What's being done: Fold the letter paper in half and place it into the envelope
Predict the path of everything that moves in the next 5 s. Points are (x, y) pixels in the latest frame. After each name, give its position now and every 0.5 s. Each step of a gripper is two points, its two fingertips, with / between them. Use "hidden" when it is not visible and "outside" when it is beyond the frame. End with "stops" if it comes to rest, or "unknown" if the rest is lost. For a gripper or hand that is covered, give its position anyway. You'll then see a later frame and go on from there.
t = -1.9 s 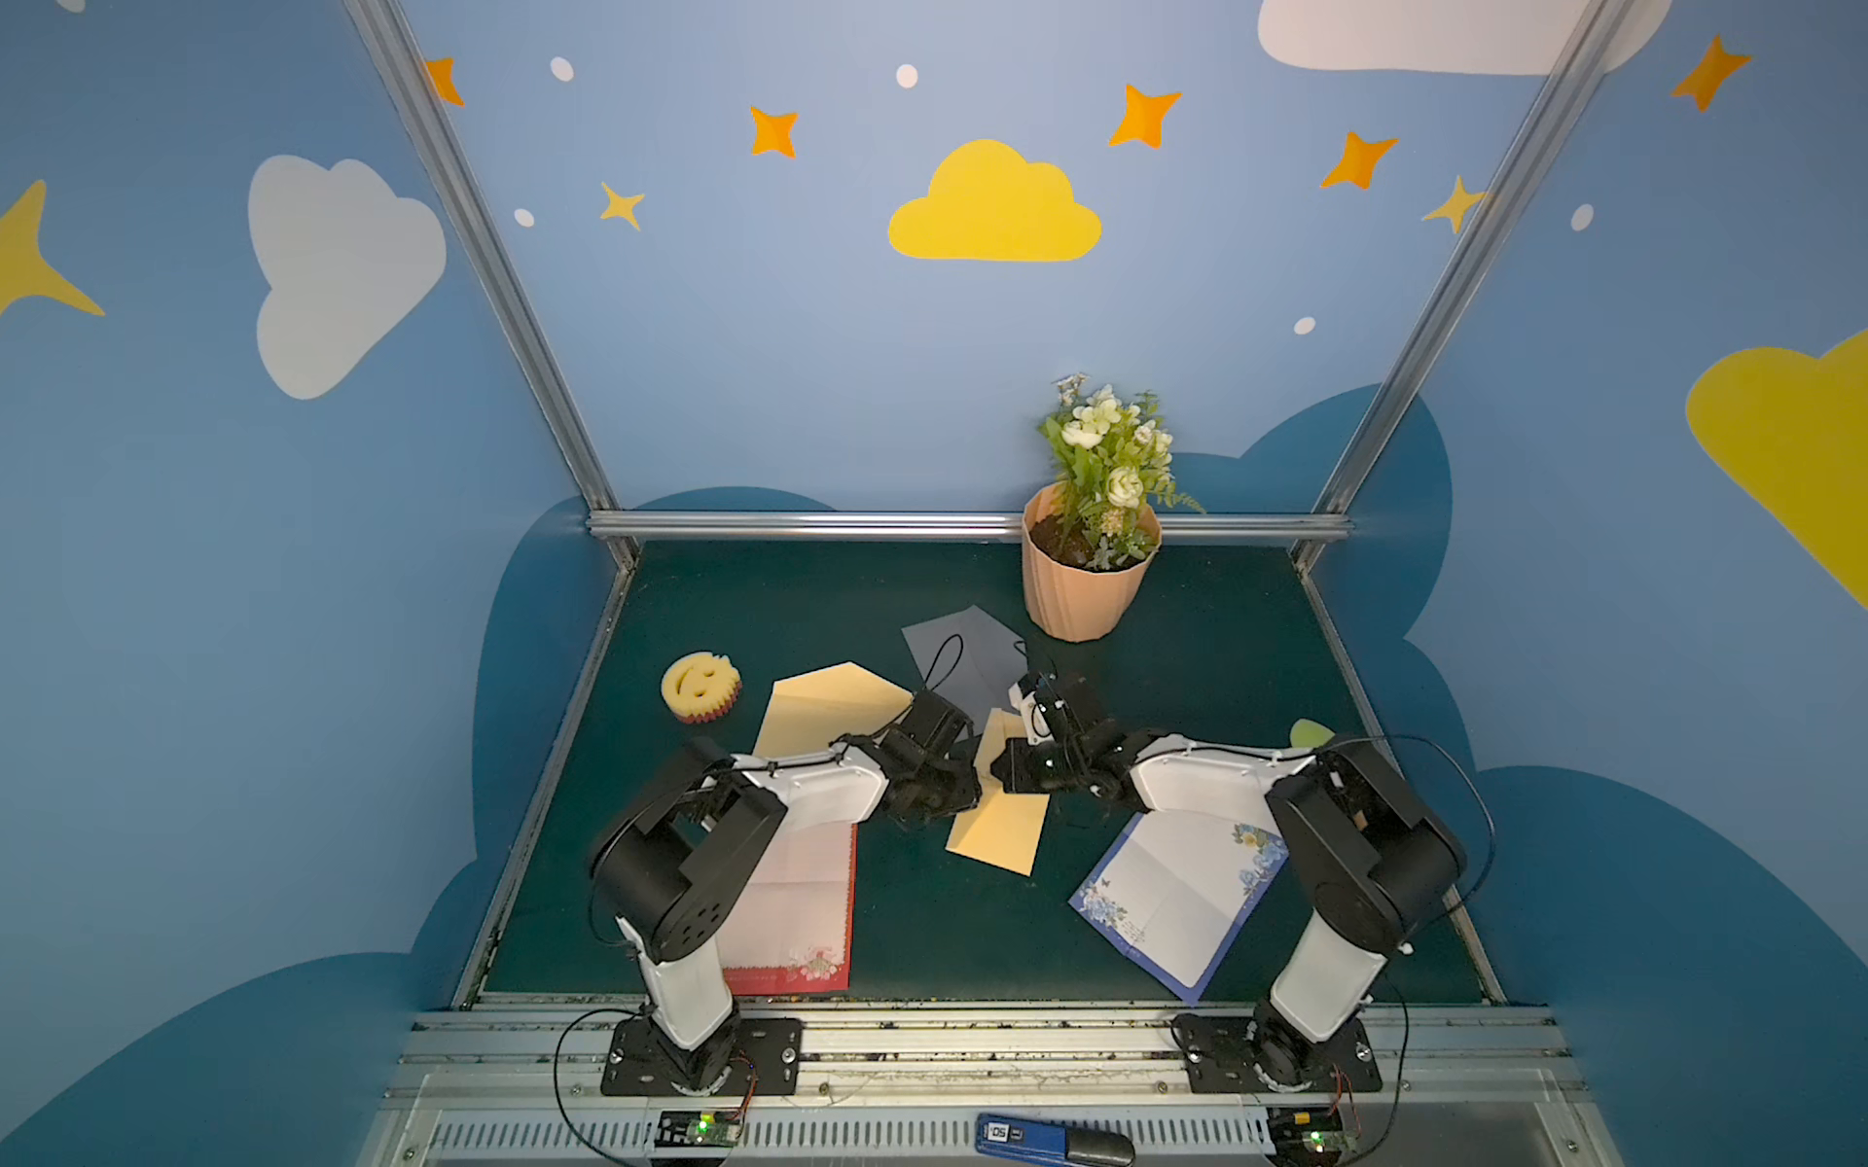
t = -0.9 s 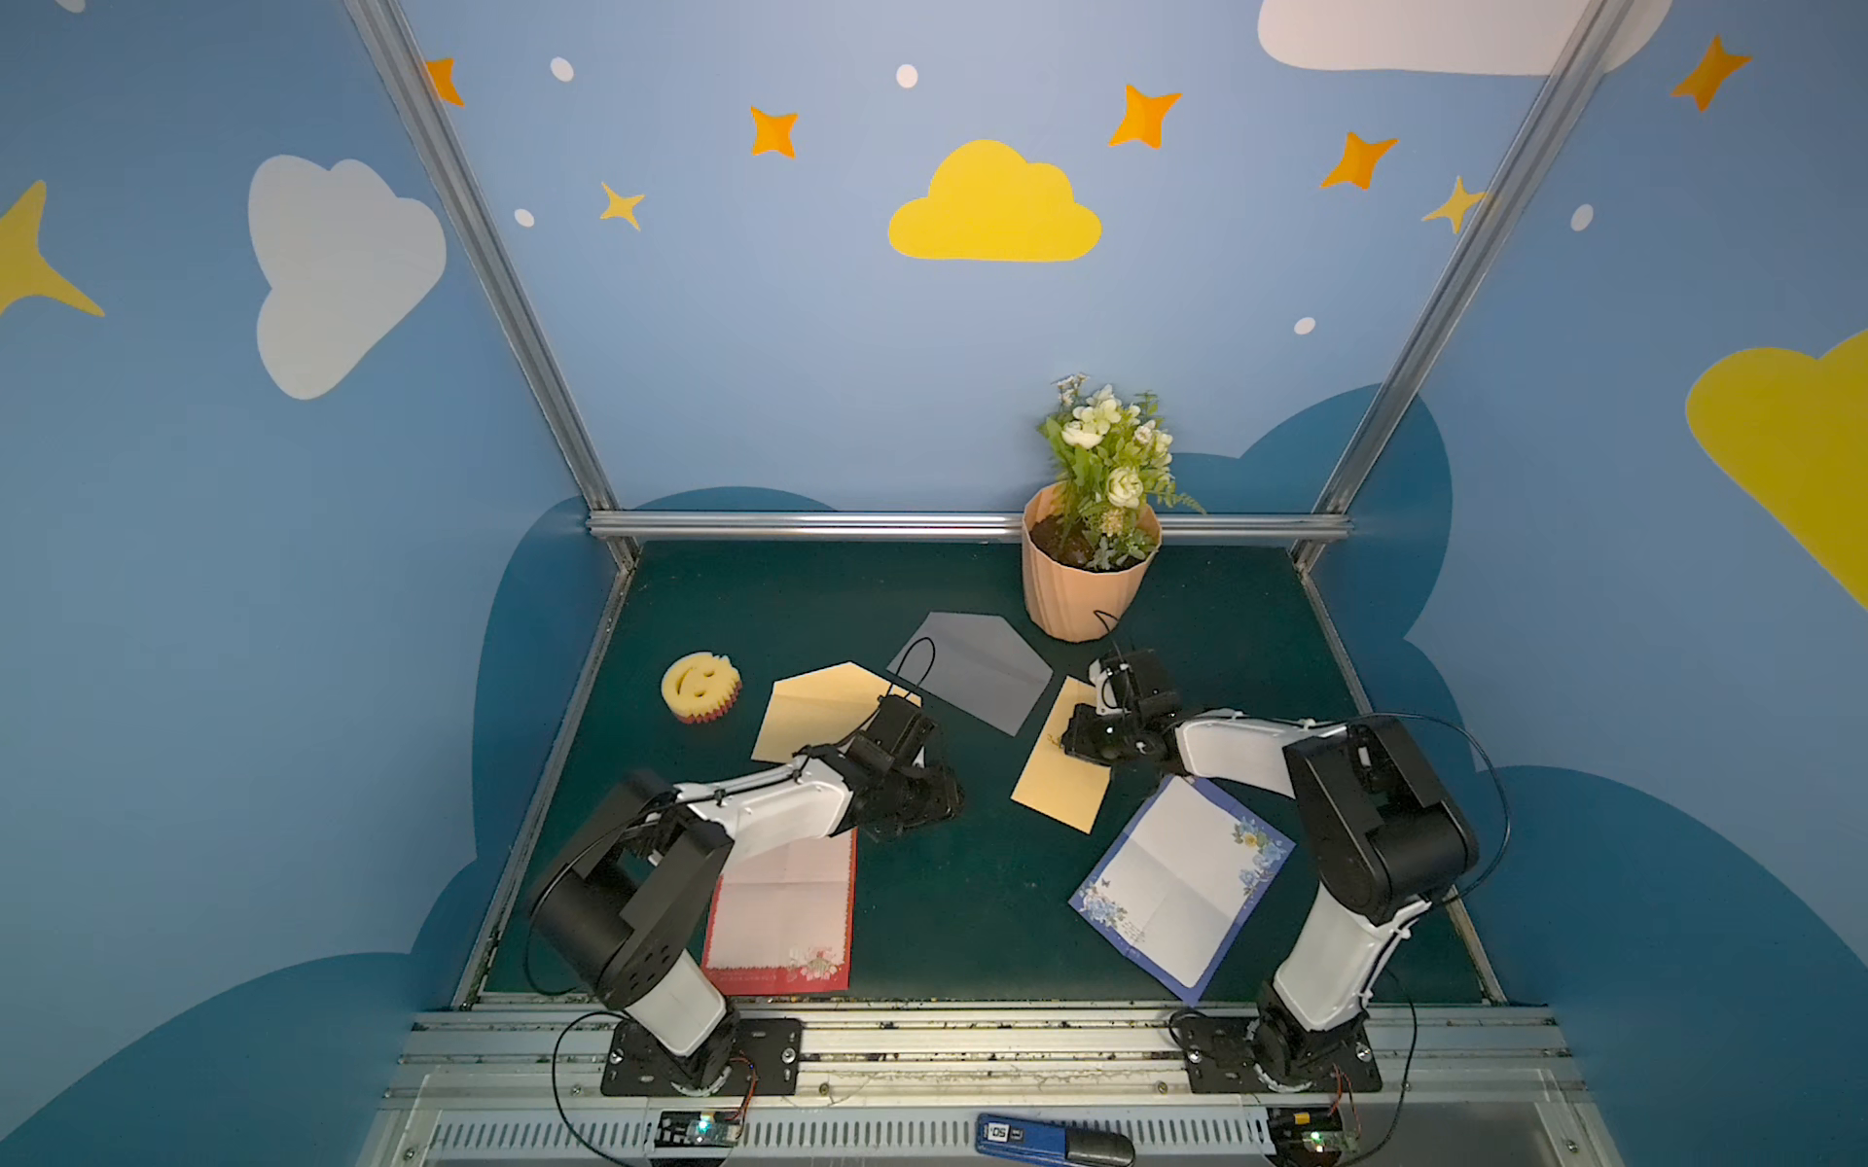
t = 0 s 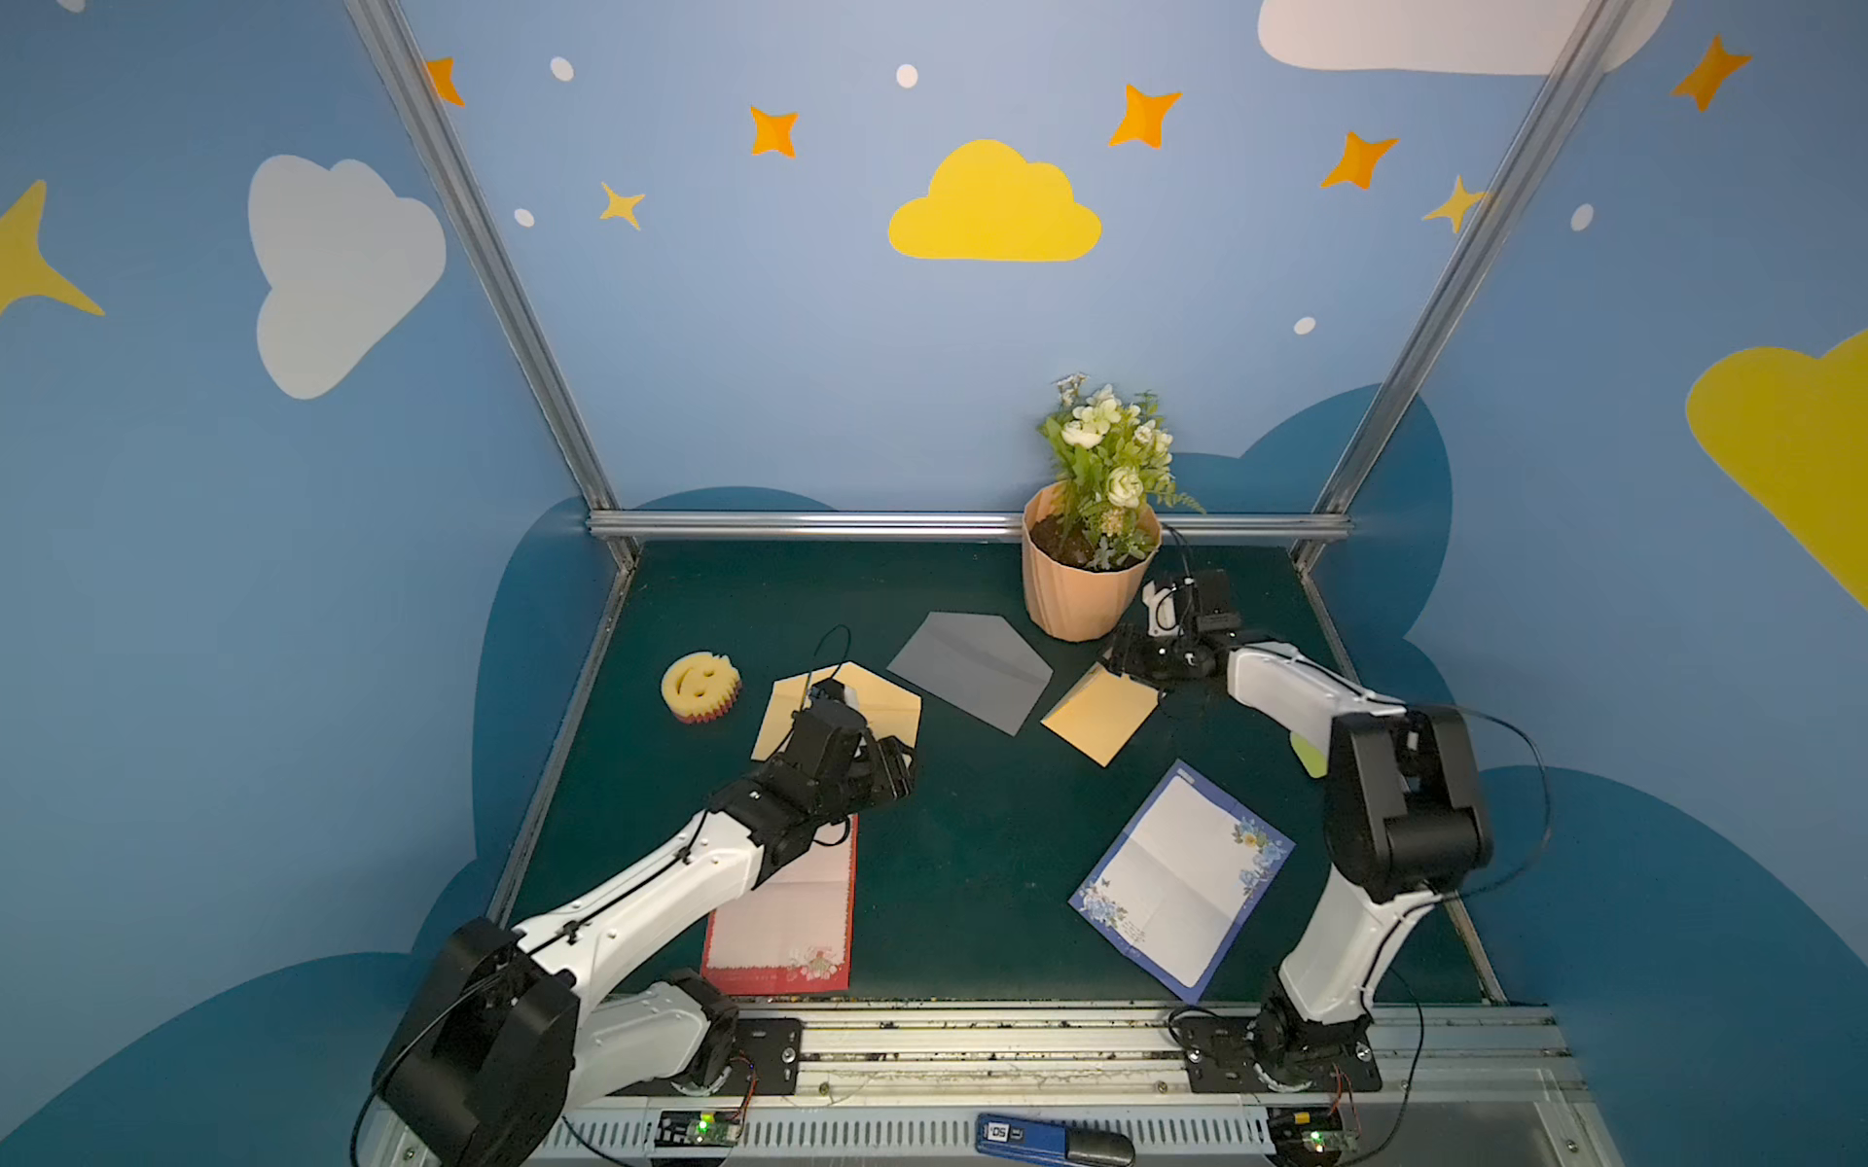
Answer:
blue-bordered letter paper: (1182, 878) (1182, 878) (1182, 878) (1175, 873) (1172, 868) (1173, 866) (1172, 866) (1173, 866) (1162, 854) (1125, 823) (1089, 791)
robot's left gripper: (873, 770)/(914, 757) (815, 755)/(874, 733) (803, 759)/(862, 736) (820, 760)/(880, 741) (878, 775)/(933, 761) (986, 823)/(1038, 820) (1049, 871)/(1084, 868) (1082, 887)/(1105, 882) (1096, 892)/(1111, 889) (1085, 883)/(1086, 882) (1002, 798)/(1003, 799)
robot's right gripper: (1096, 654)/(1128, 666) (1127, 746)/(1181, 759) (1113, 908)/(1172, 928) (1075, 886)/(1129, 911) (1012, 818)/(1063, 833) (1125, 862)/(1181, 887) (1135, 878)/(1189, 912) (1132, 875)/(1184, 910) (1135, 867)/(1184, 904) (1136, 855)/(1186, 889) (1130, 823)/(1181, 848)

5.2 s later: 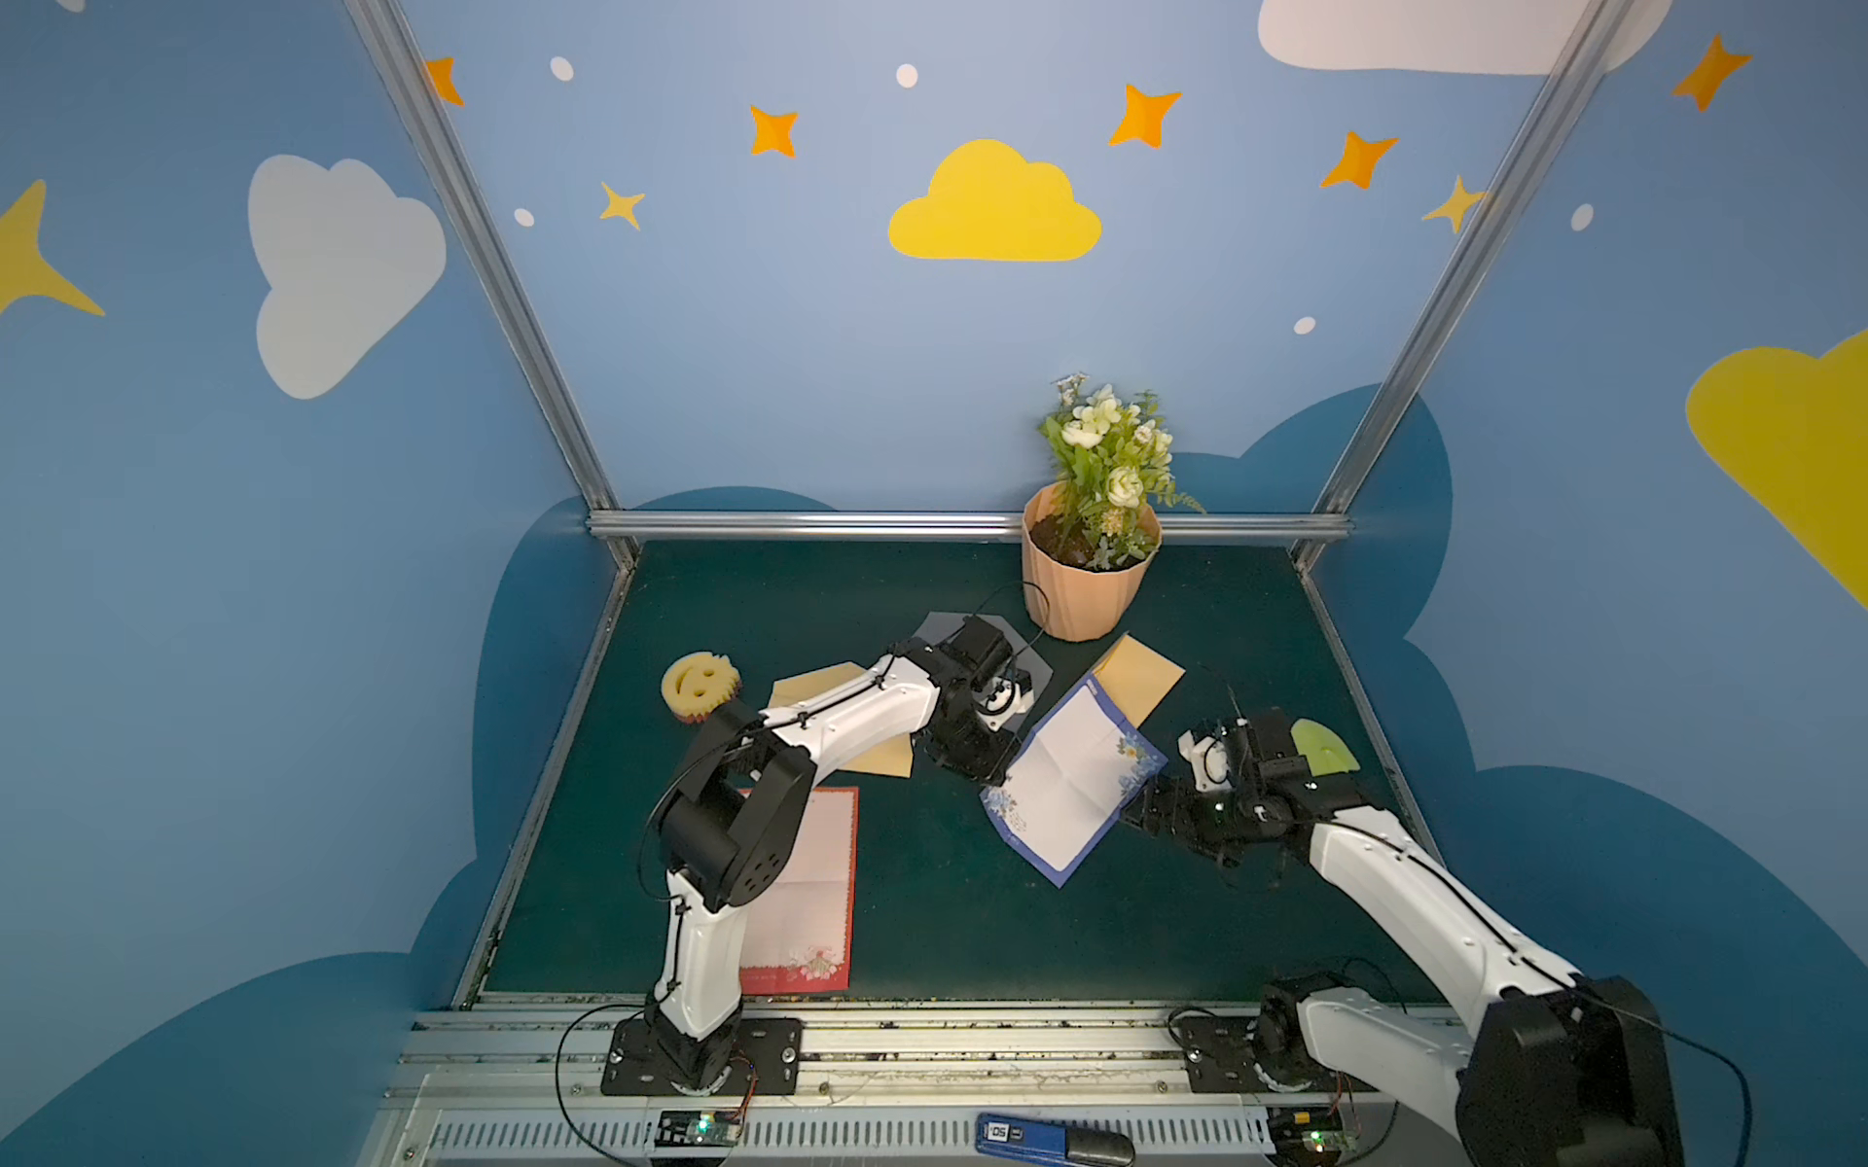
robot's left gripper: (998, 780)/(1000, 781) (949, 746)/(996, 765) (938, 838)/(991, 834) (989, 832)/(1031, 819) (978, 806)/(1014, 791) (973, 773)/(1009, 761) (970, 779)/(1007, 768) (971, 783)/(1007, 772) (956, 759)/(1001, 749) (994, 813)/(1039, 803) (984, 810)/(1027, 798)
robot's right gripper: (1123, 815)/(1175, 837) (1117, 754)/(1168, 771) (1118, 728)/(1167, 744) (1107, 730)/(1155, 744) (1105, 756)/(1155, 769) (1101, 790)/(1152, 806) (1113, 789)/(1164, 806) (1107, 787)/(1156, 803) (1109, 775)/(1157, 792) (1101, 769)/(1147, 786) (1075, 760)/(1115, 771)

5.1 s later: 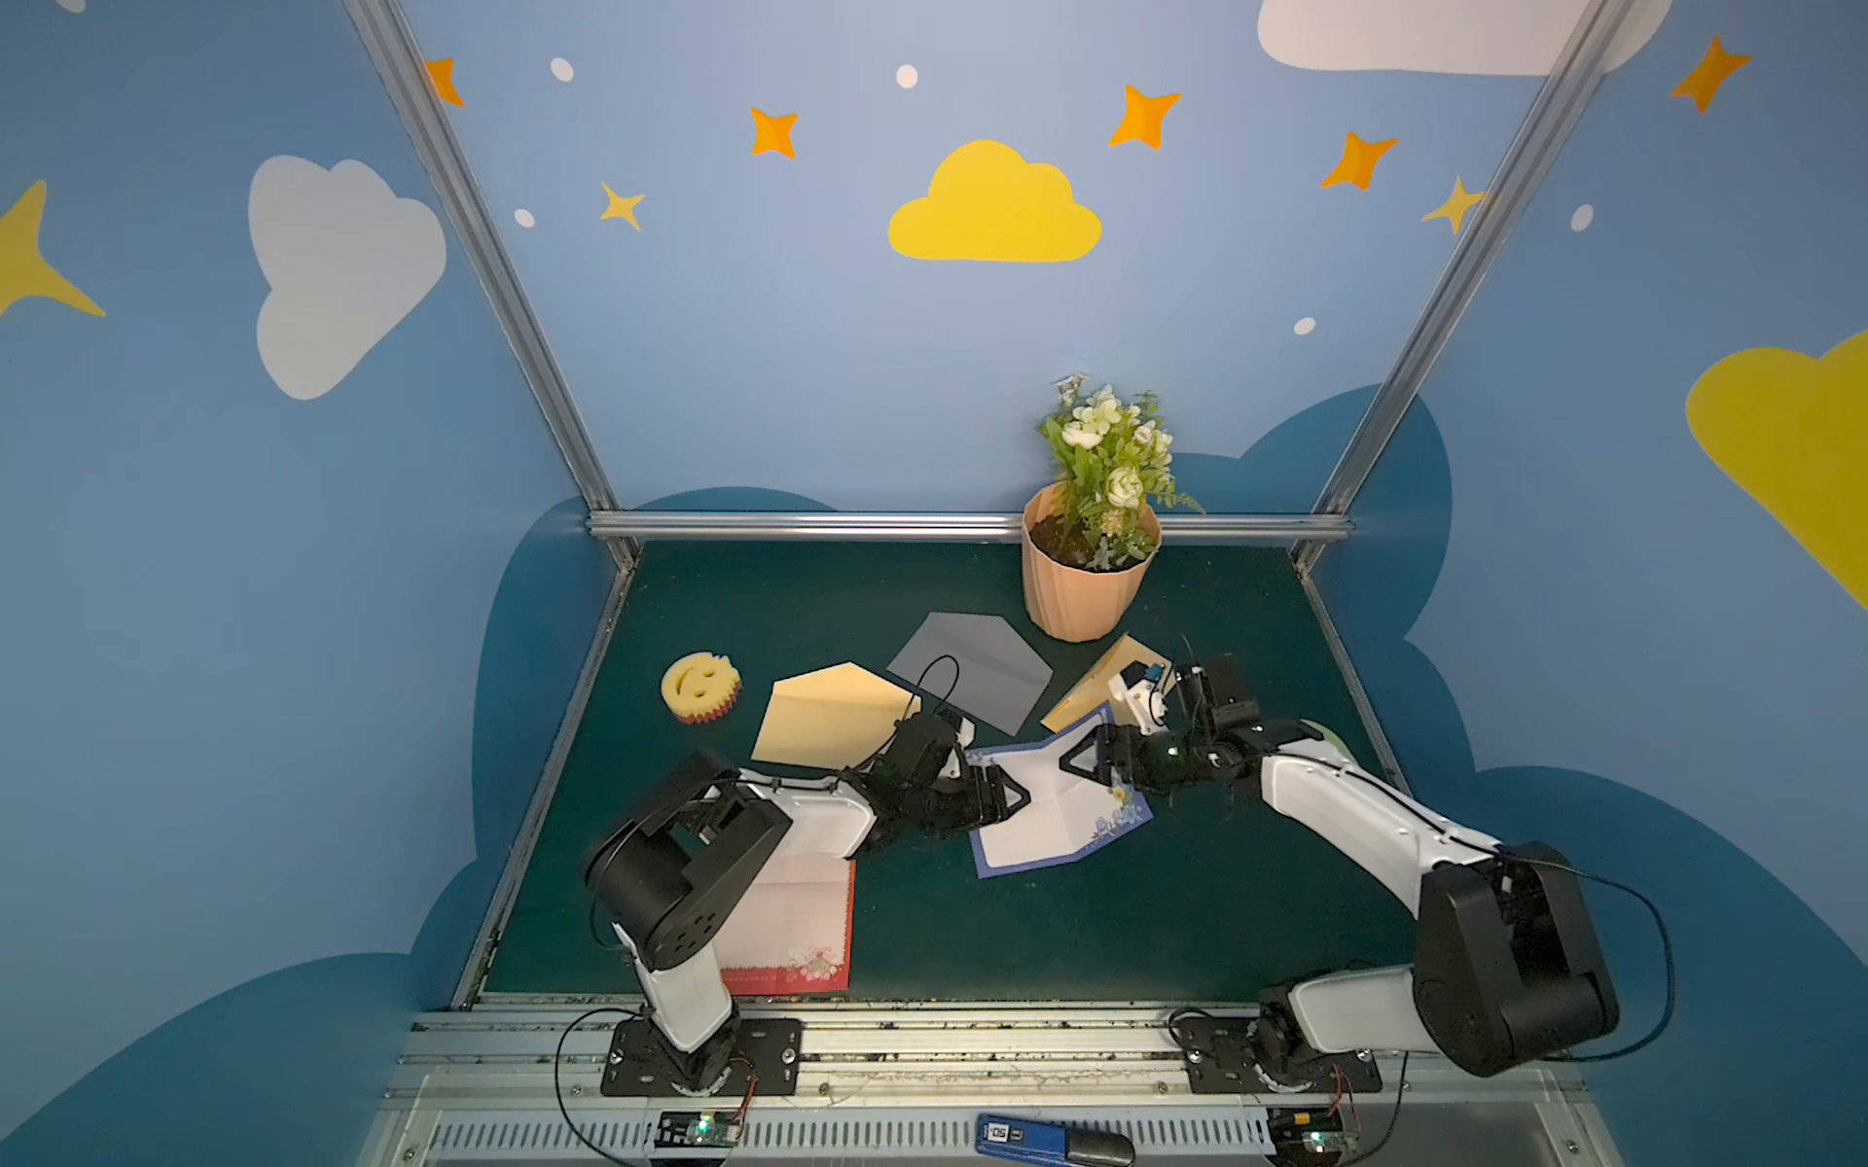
blue-bordered letter paper: (1060, 796) (1031, 796) (1003, 796) (977, 796) (949, 796) (916, 796) (905, 796) stops
robot's left gripper: (984, 810)/(1026, 798) (974, 790)/(1005, 770) (943, 766)/(969, 745) (880, 766)/(915, 743) (859, 782)/(893, 752) (843, 783)/(873, 750) (838, 781)/(867, 748) (825, 775)/(852, 740) (815, 758)/(838, 723) (817, 760)/(839, 724) (854, 773)/(878, 738)
robot's right gripper: (1061, 764)/(1101, 773) (1018, 771)/(1059, 776) (992, 775)/(1035, 778) (981, 763)/(1026, 765) (936, 769)/(983, 768) (899, 771)/(946, 766) (891, 773)/(938, 768) (862, 773)/(909, 765) (860, 785)/(904, 784) (879, 778)/(923, 783) (886, 778)/(928, 784)

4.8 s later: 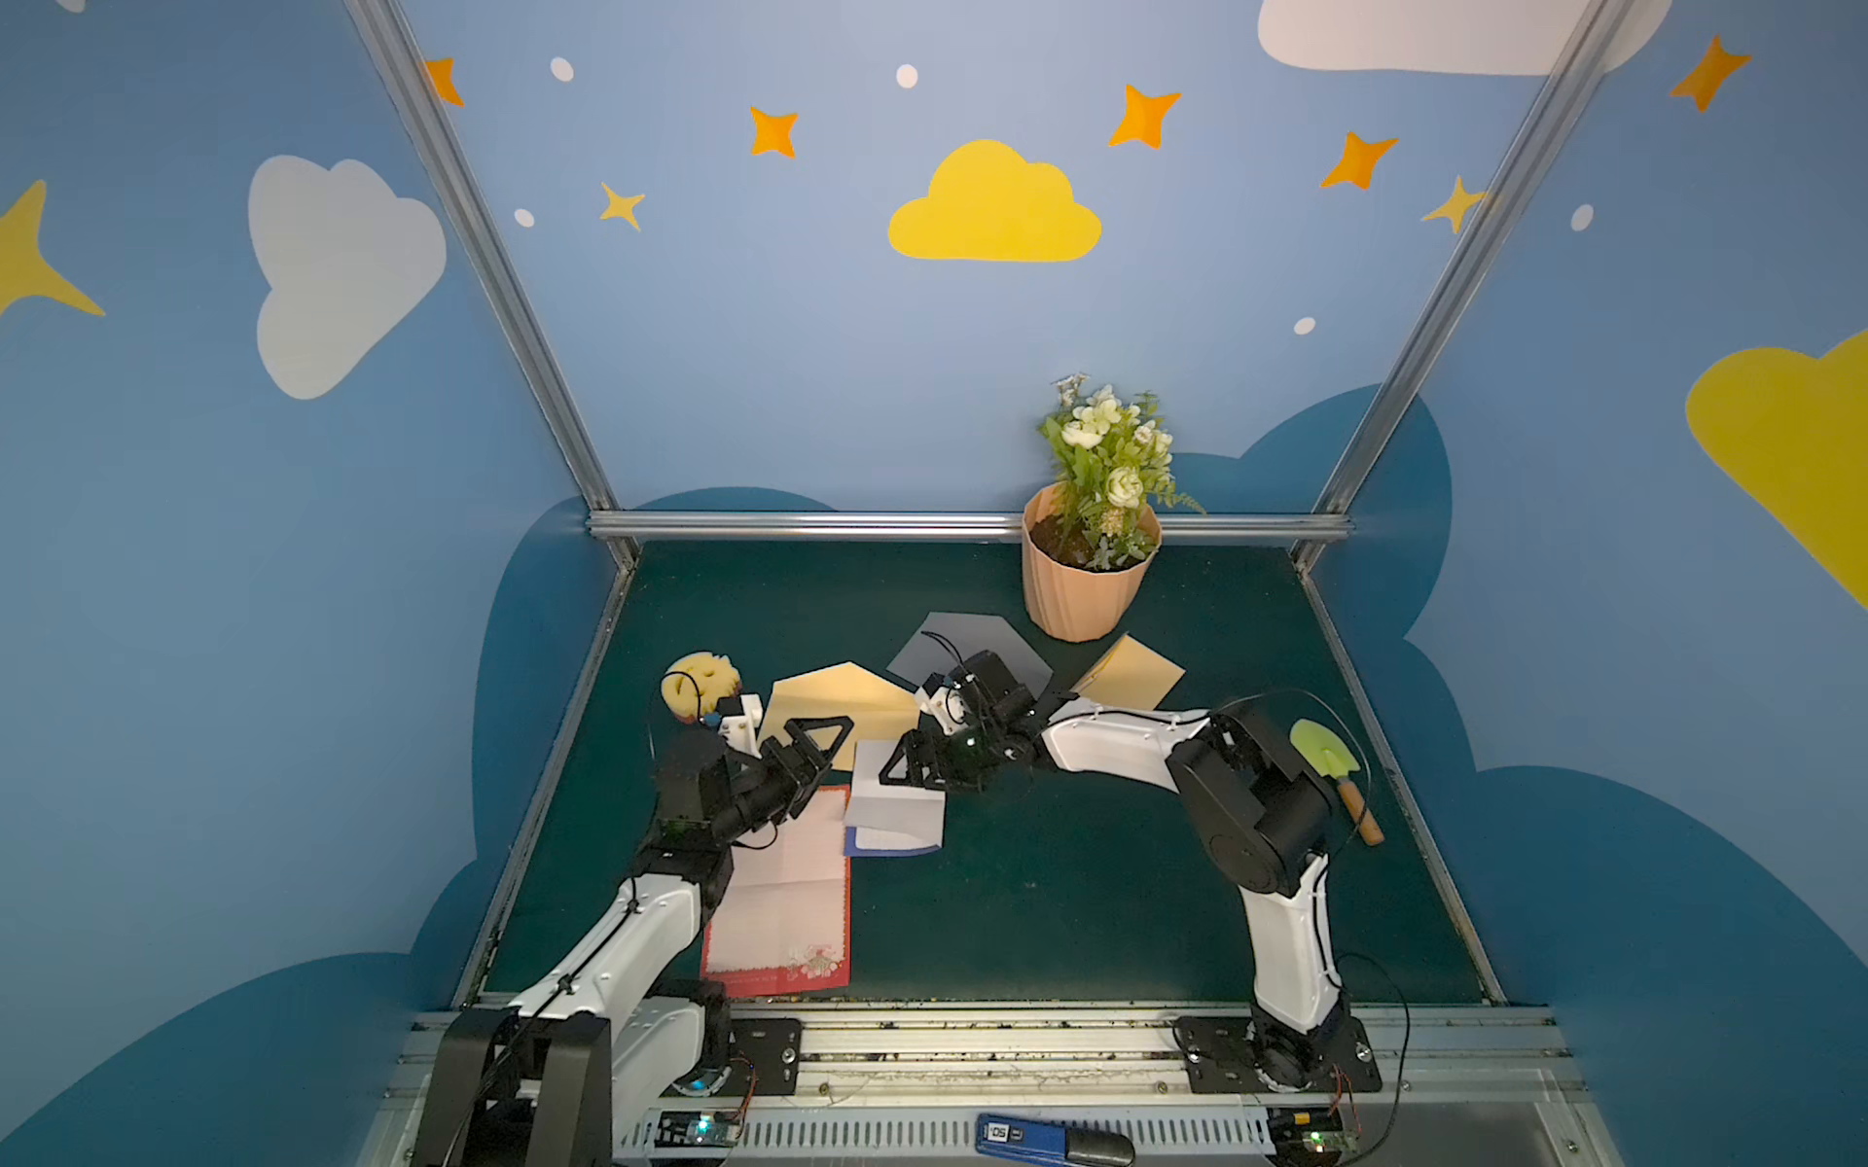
blue-bordered letter paper: (896, 796) (897, 796) (899, 796) (896, 796) (893, 794) (890, 794) (890, 794) (908, 794) (946, 803) (995, 820) (1023, 825)
robot's left gripper: (831, 760)/(852, 724) (868, 789)/(895, 753) (879, 803)/(907, 766) (883, 798)/(910, 764) (882, 796)/(910, 761) (880, 801)/(910, 767) (883, 799)/(912, 766) (891, 780)/(919, 747) (929, 729)/(966, 707) (987, 790)/(1035, 771) (992, 818)/(1035, 790)
robot's right gripper: (883, 779)/(925, 785) (901, 778)/(944, 786) (927, 776)/(968, 784) (920, 783)/(949, 790) (939, 781)/(943, 782) (943, 755)/(962, 757) (921, 753)/(937, 756) (930, 749)/(931, 749) (1034, 766)/(1034, 766) (1091, 820)/(1092, 820) (1067, 804)/(1098, 822)

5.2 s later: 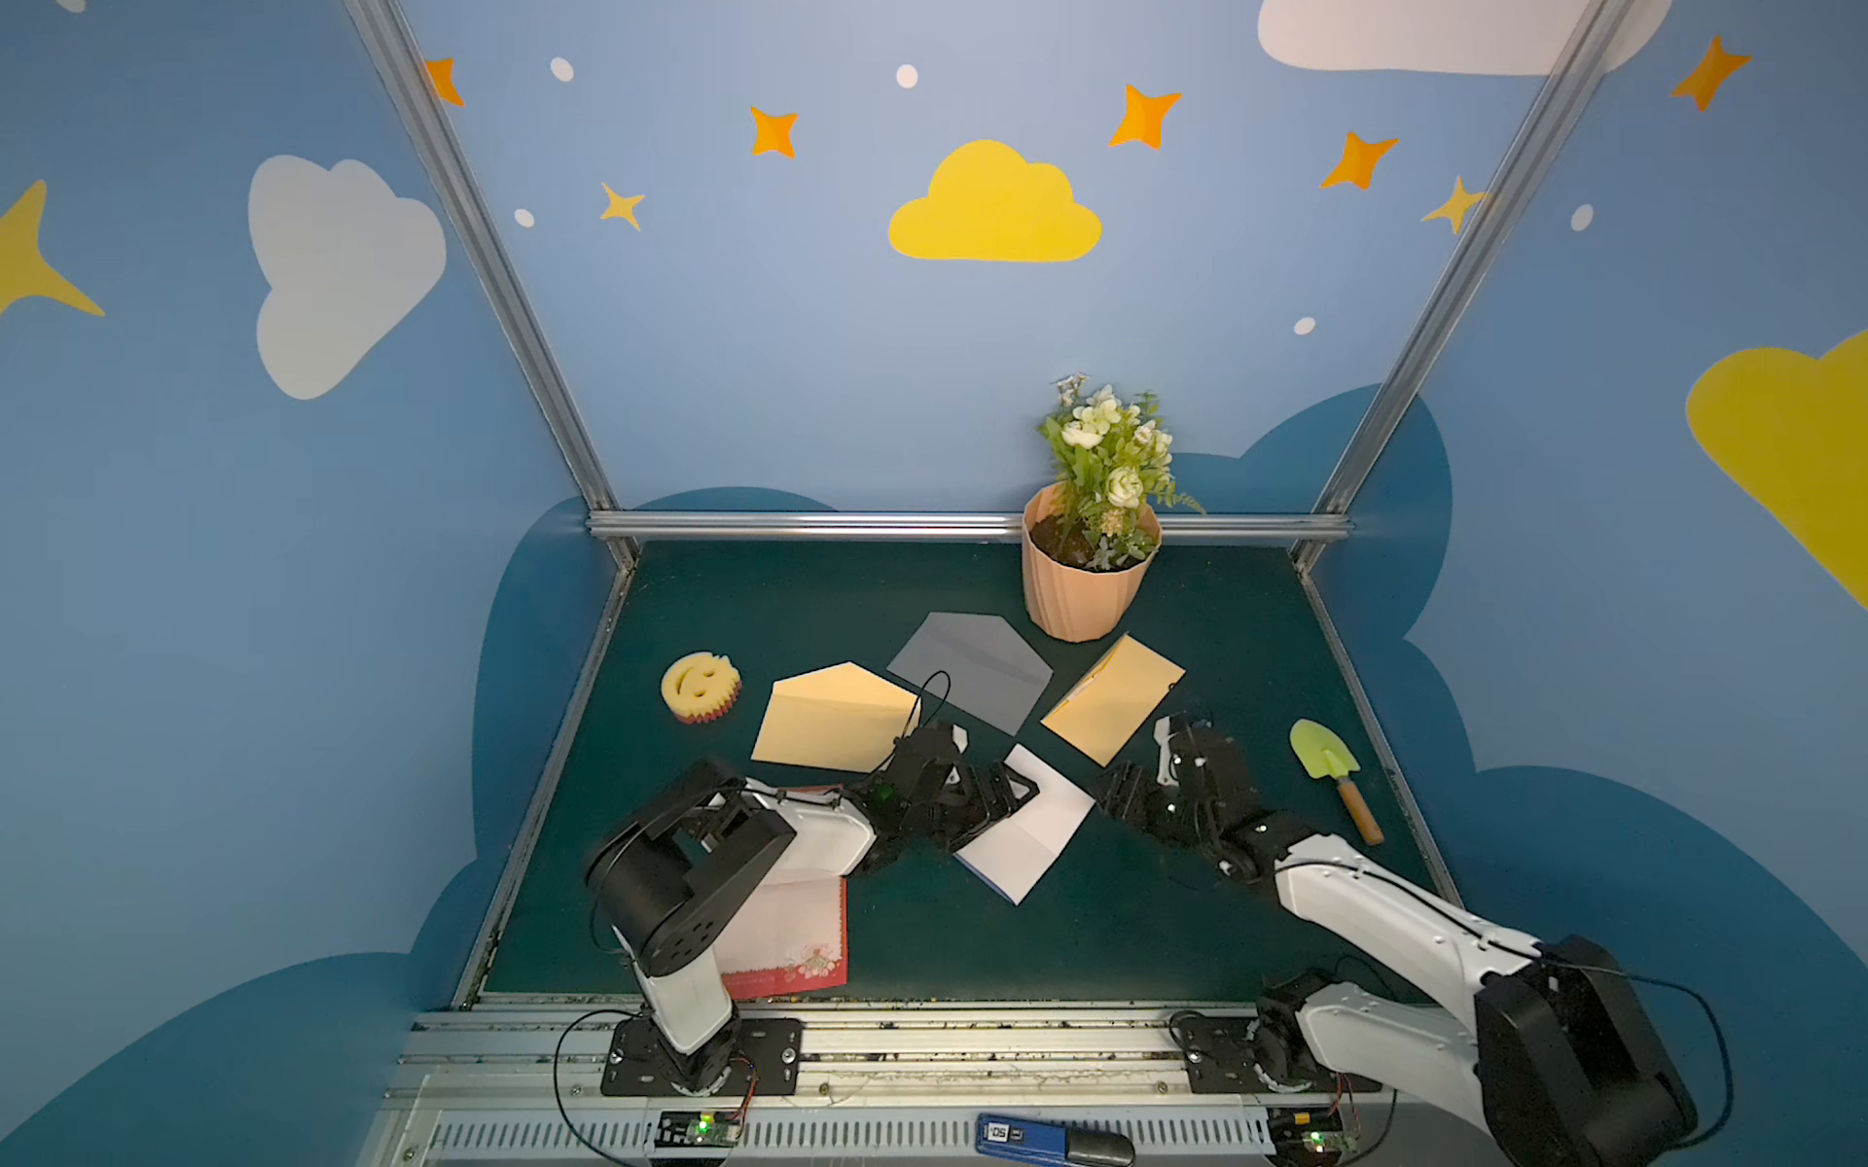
robot's left gripper: (990, 818)/(1033, 790) (992, 814)/(1036, 791) (992, 814)/(1035, 791) (978, 805)/(1022, 781) (976, 770)/(1026, 755) (990, 800)/(1040, 784) (995, 798)/(1041, 778) (989, 795)/(1031, 772) (971, 742)/(1015, 720) (1003, 800)/(1050, 779) (1005, 812)/(1050, 788)
robot's right gripper: (1092, 784)/(1127, 802) (1077, 792)/(1104, 802) (1052, 787)/(1079, 795) (1064, 785)/(1064, 785) (1107, 819)/(1108, 819) (1108, 821)/(1108, 822) (1068, 781)/(1099, 791) (1082, 774)/(1115, 786) (1098, 804)/(1132, 821) stops

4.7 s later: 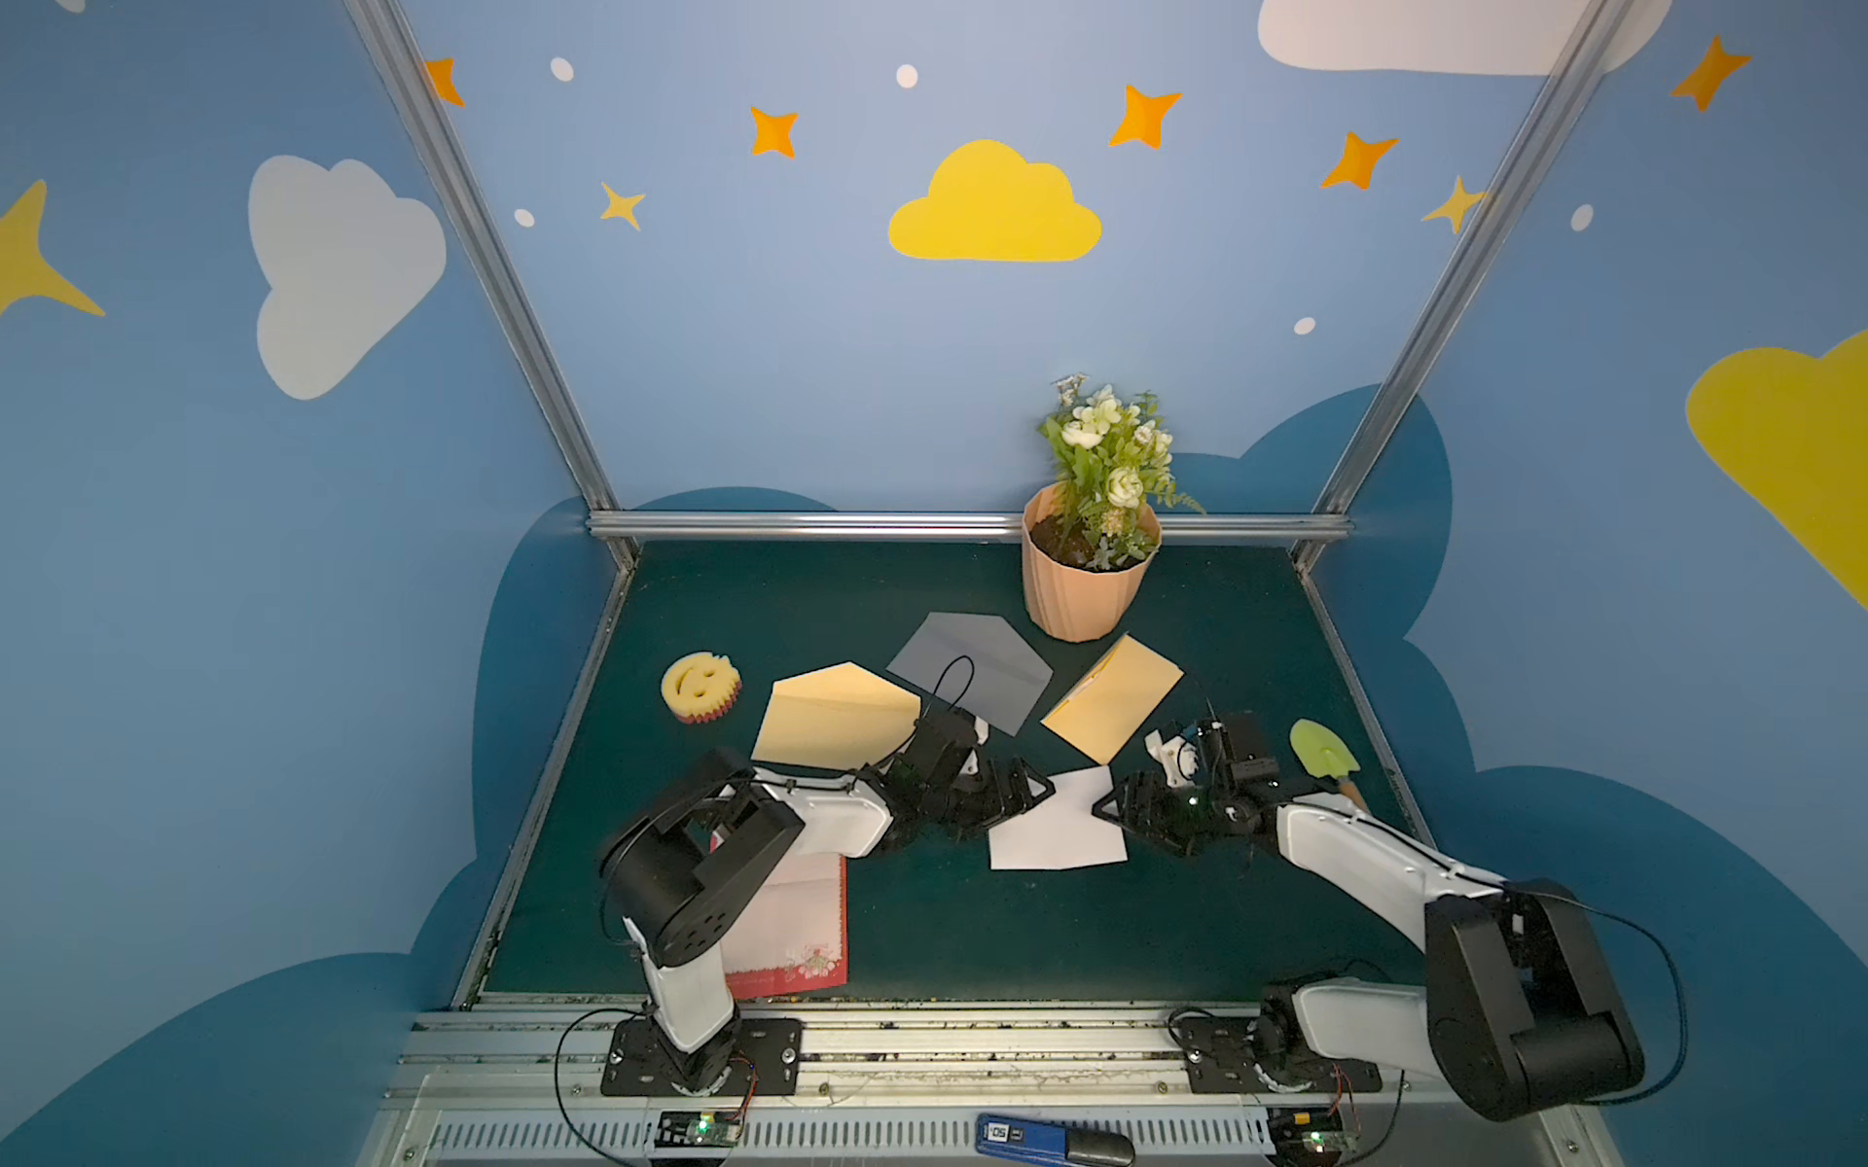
blue-bordered letter paper: (1057, 817) (1057, 817) (1036, 814) (1024, 819) (1022, 820) (1022, 820) (1022, 820) (1022, 820) (1016, 820) (1021, 782) (999, 786)
robot's left gripper: (1004, 812)/(1051, 789) (1005, 810)/(1048, 785) (1005, 808)/(1043, 780) (991, 802)/(1021, 771) (964, 787)/(993, 754) (995, 763)/(1030, 735) (998, 797)/(1034, 767) (1001, 796)/(1035, 766) (1001, 794)/(1034, 765) (968, 729)/(1003, 724) (935, 720)/(966, 736)
robot's right gripper: (1096, 810)/(1126, 828) (1086, 812)/(1113, 832) (1050, 793)/(1073, 807) (1000, 806)/(1026, 817) (1001, 807)/(1025, 818) (1018, 820)/(1032, 826) (1028, 823)/(1042, 829) (1050, 824)/(1065, 832) (1029, 825)/(1036, 829) (1036, 774)/(1036, 774) (1013, 782)/(1013, 782)

